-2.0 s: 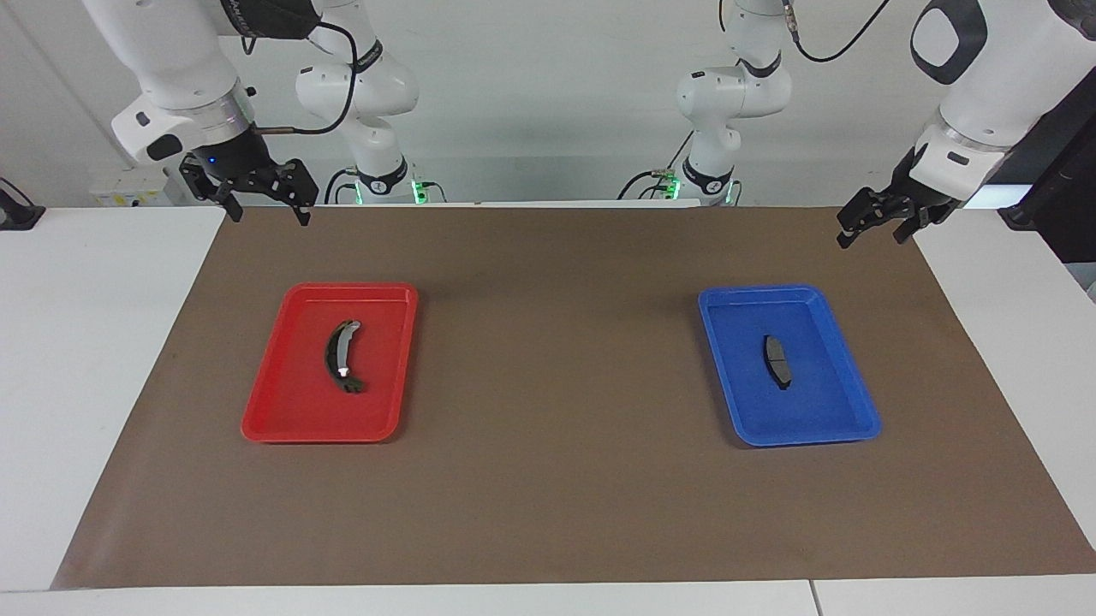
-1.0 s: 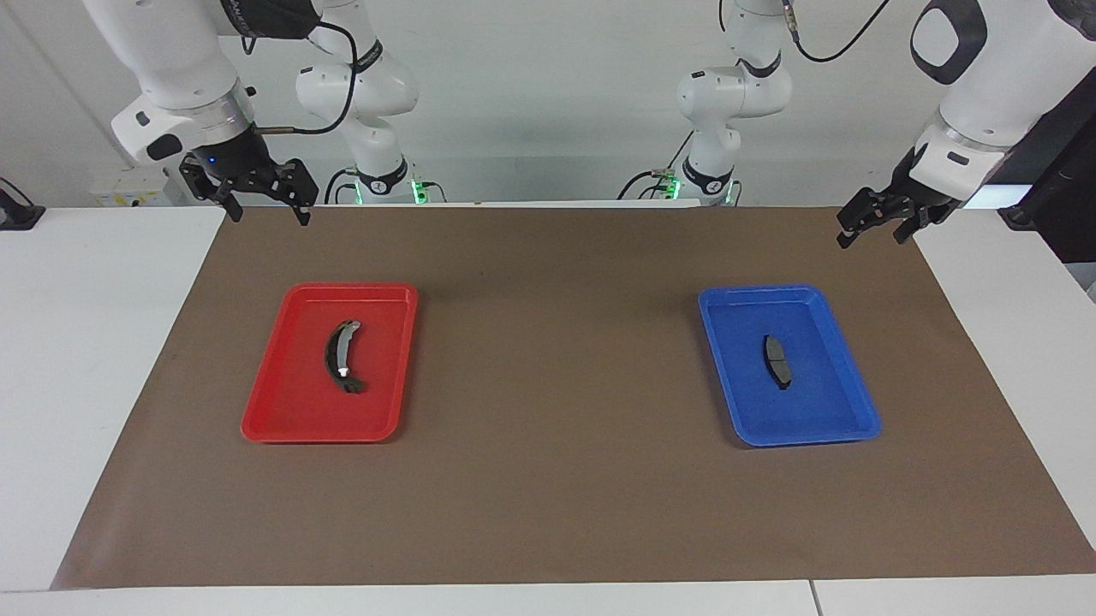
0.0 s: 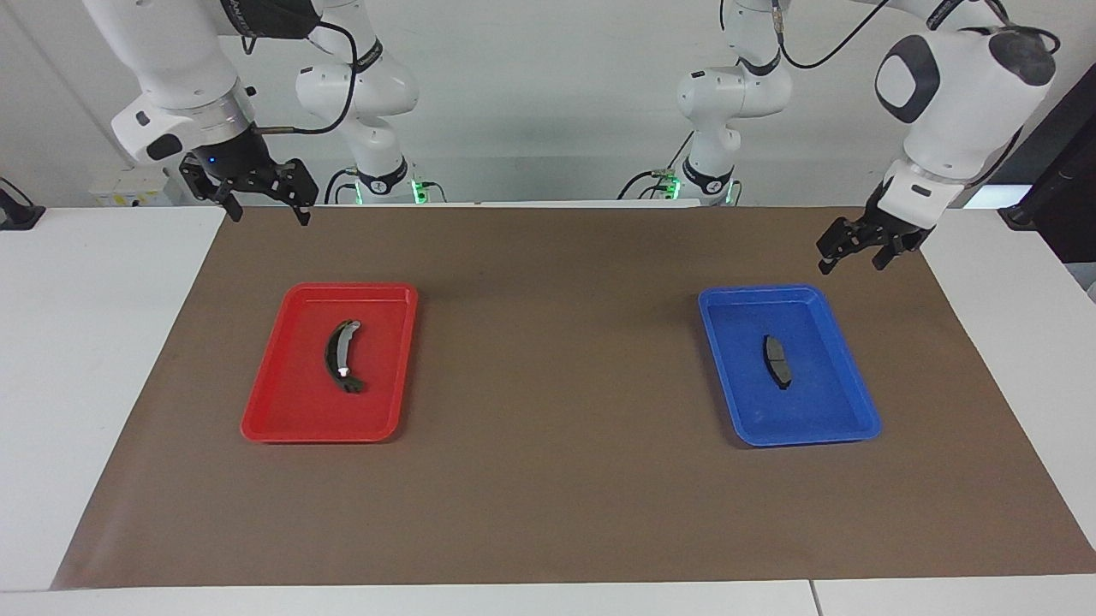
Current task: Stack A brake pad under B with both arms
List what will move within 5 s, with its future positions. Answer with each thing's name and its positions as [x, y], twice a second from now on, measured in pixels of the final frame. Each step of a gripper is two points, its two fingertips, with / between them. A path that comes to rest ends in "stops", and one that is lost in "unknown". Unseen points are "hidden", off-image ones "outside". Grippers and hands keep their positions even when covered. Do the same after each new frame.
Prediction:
curved gray brake shoe: [344, 356] [344, 356] [344, 356] [344, 356] [344, 356] [344, 356] [371, 350] [400, 344] [429, 338] [523, 342] [564, 353]
small dark brake pad: [778, 361] [778, 361] [778, 361] [780, 363] [725, 349] [617, 349] [597, 351] [585, 353] [573, 356] stops
robot's left gripper: [829, 268]/[879, 263] [774, 326]/[818, 323] [758, 350]/[800, 351] [770, 353]/[788, 354] [726, 335]/[745, 336] [605, 338]/[623, 340] [559, 344]/[585, 347] [609, 322]/[657, 324] [738, 310]/[788, 305] [843, 240]/[900, 238] [847, 230]/[904, 228]
robot's right gripper: [239, 215]/[301, 220] [238, 215]/[300, 219] [250, 238]/[310, 241] [283, 313]/[336, 313] [308, 344]/[355, 342] [315, 354]/[359, 351] [324, 356]/[351, 354] [326, 351]/[347, 350] [401, 335]/[424, 332] [511, 333]/[534, 331] [550, 350]/[571, 349]

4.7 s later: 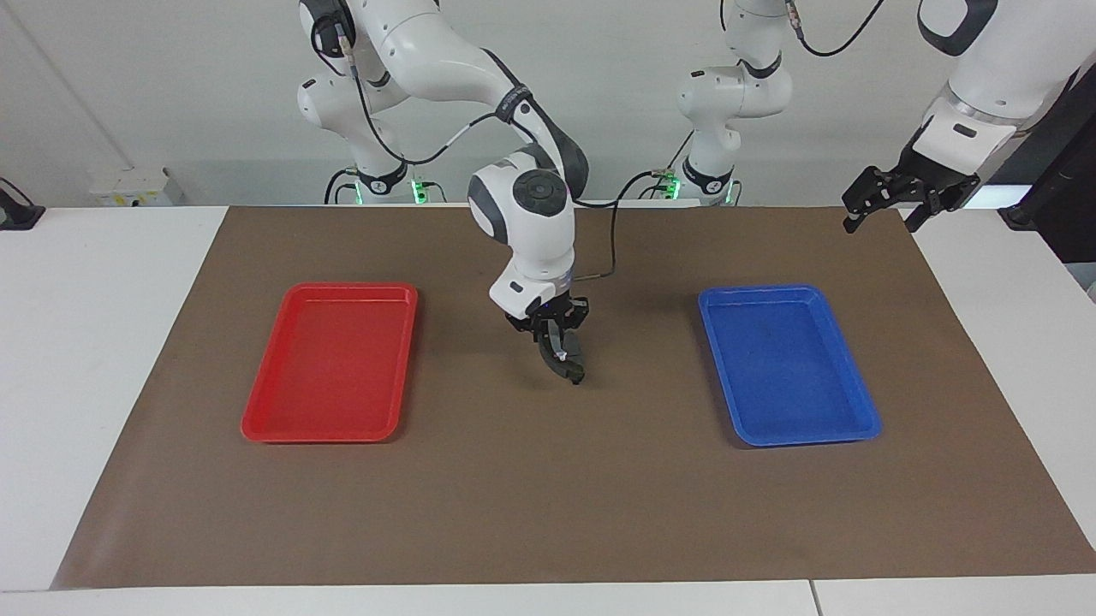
robot's right gripper: [535, 339]/[556, 338] [547, 352]/[568, 351] [547, 352]/[568, 352] [552, 347]/[572, 346] [548, 348]/[568, 346] [547, 347]/[569, 346] [536, 344]/[581, 341] [423, 346]/[477, 349] [312, 297]/[369, 305] [255, 257]/[310, 265] [226, 214]/[286, 221]

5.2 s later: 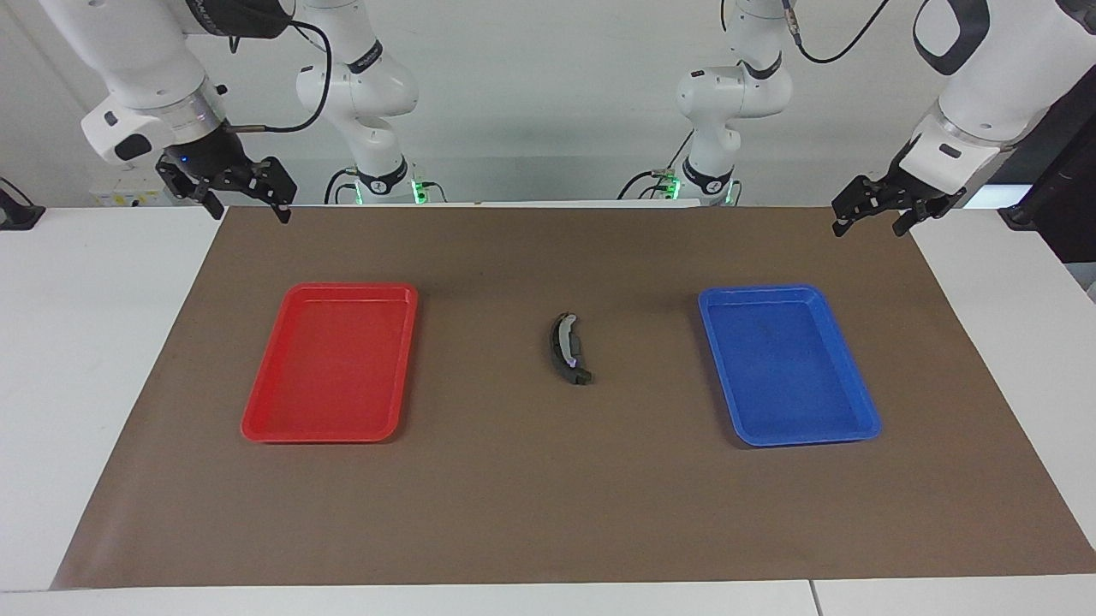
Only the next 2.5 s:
robot's right gripper: [220, 213]/[282, 217] [229, 220]/[292, 223] [245, 219]/[308, 223] stops

